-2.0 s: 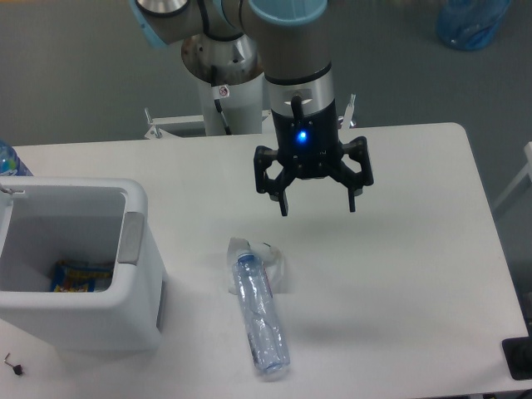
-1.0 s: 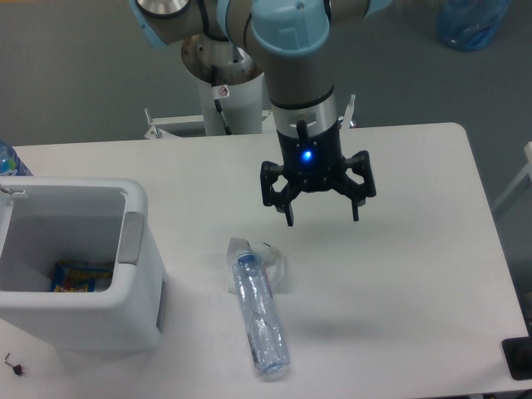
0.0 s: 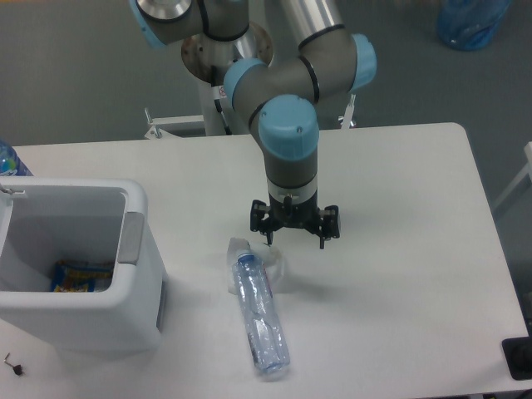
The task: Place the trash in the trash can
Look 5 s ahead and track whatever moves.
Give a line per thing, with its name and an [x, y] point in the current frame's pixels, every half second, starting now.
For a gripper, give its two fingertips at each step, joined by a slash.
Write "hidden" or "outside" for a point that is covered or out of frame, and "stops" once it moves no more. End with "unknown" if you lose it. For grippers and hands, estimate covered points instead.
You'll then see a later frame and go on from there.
clear plastic bottle: [260, 313] [260, 313] [261, 313] [263, 313] [264, 312] [261, 309] [246, 308] [235, 308] stops
crumpled white wrapper: [256, 265] [256, 265] [257, 265] [259, 264] [263, 262] [273, 258] [281, 254] [287, 256] [285, 271] [258, 275] [141, 234]
gripper: [320, 245]/[273, 240] [319, 260]/[274, 255] [312, 263]/[277, 260] [298, 264]/[287, 263] [293, 262]/[292, 262] [298, 253]/[297, 253] [308, 247]/[307, 247] [315, 248]/[313, 248] [327, 259]/[325, 259] [309, 255]/[307, 255] [207, 208]/[204, 208]

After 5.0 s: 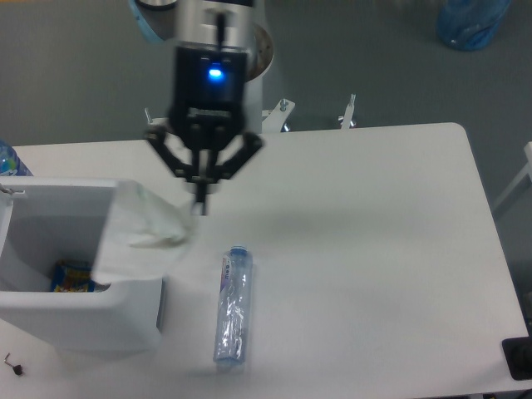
crumpled white wrapper: [141, 234] [47, 223] [70, 258] [80, 274] stops
gripper: [207, 208]/[204, 208] [92, 210]/[88, 210] [115, 210]/[43, 195] [186, 228]/[117, 221] [298, 265]/[235, 268] [331, 275]/[269, 277] [314, 308]/[258, 306] [287, 330]/[235, 328] [263, 330]/[214, 327] [260, 315]/[214, 311] [259, 308]/[214, 304]

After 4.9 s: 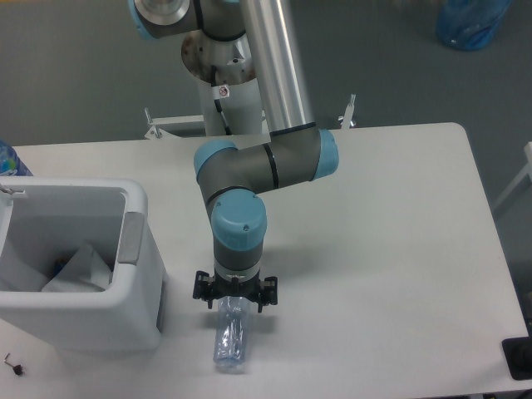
clear plastic bottle: [234, 308] [234, 308] [234, 308] [234, 308] [237, 308] [239, 307] [247, 313] [235, 302] [203, 271] [171, 240] [104, 240]
gripper: [259, 308]/[213, 304] [258, 309]/[213, 306] [259, 312]/[215, 309] [258, 313]/[217, 310] [255, 312]/[223, 310] [257, 312]/[228, 310] [261, 322]/[231, 320] [280, 329]/[245, 327] [284, 312]/[241, 310] [218, 257]/[168, 252] [101, 253]/[52, 240]

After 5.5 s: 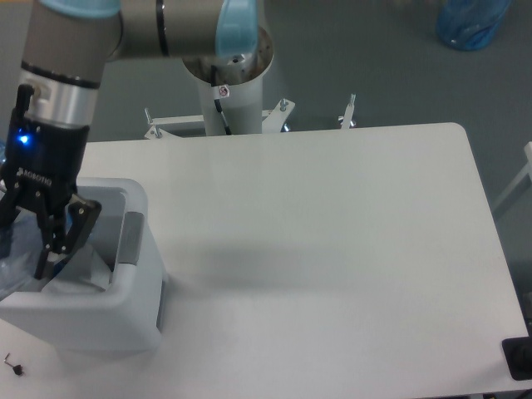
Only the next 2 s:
clear plastic bottle: [28, 249] [29, 261] [32, 259] [67, 256] [101, 254]
gripper: [40, 273]/outside [37, 287]/outside [48, 284]/[2, 265] [57, 270]/[8, 249] [70, 267]/[7, 241]

